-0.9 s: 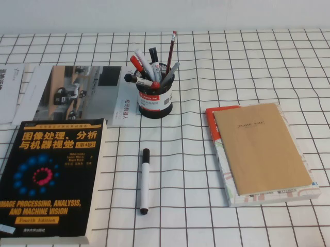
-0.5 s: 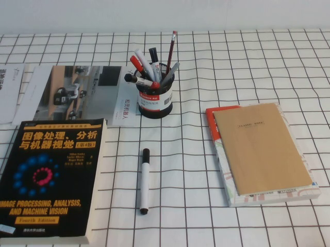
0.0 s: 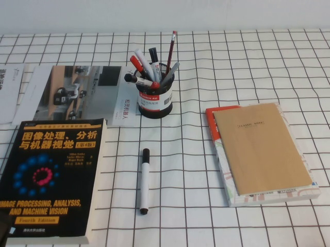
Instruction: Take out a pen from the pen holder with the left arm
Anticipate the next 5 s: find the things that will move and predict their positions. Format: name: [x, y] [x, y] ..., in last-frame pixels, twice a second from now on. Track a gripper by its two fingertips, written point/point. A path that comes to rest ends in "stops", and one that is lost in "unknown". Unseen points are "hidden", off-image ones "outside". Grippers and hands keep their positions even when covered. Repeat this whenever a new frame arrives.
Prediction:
white marker with black cap and printed label: [145, 84] [145, 84] [145, 84] [145, 84] [145, 84] [145, 84] [145, 84] [146, 84] [147, 70] [121, 59] [87, 75]
black robot gripper: outside outside outside [45, 108]/[53, 108] [68, 98]/[82, 99] [96, 85]/[117, 88] [120, 75]/[146, 79] [124, 70]/[140, 74] [127, 56]/[138, 58] [104, 42]/[115, 45] [76, 54]/[87, 55]

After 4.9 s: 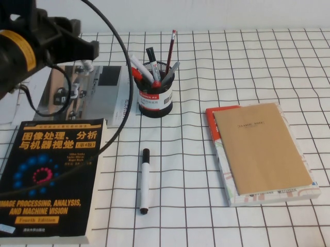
white marker with black cap and printed label: [85, 56] [98, 150] [120, 181] [130, 182] [131, 180] stops
black robot gripper: [72, 36]/[84, 38] [89, 124]/[101, 125] [114, 151]/[126, 152] [127, 155]/[140, 157] [120, 138]/[133, 139] [109, 116]/[123, 117] [85, 148]/[97, 149] [59, 192]/[68, 194] [38, 230]/[45, 232] [41, 239]/[48, 242] outside

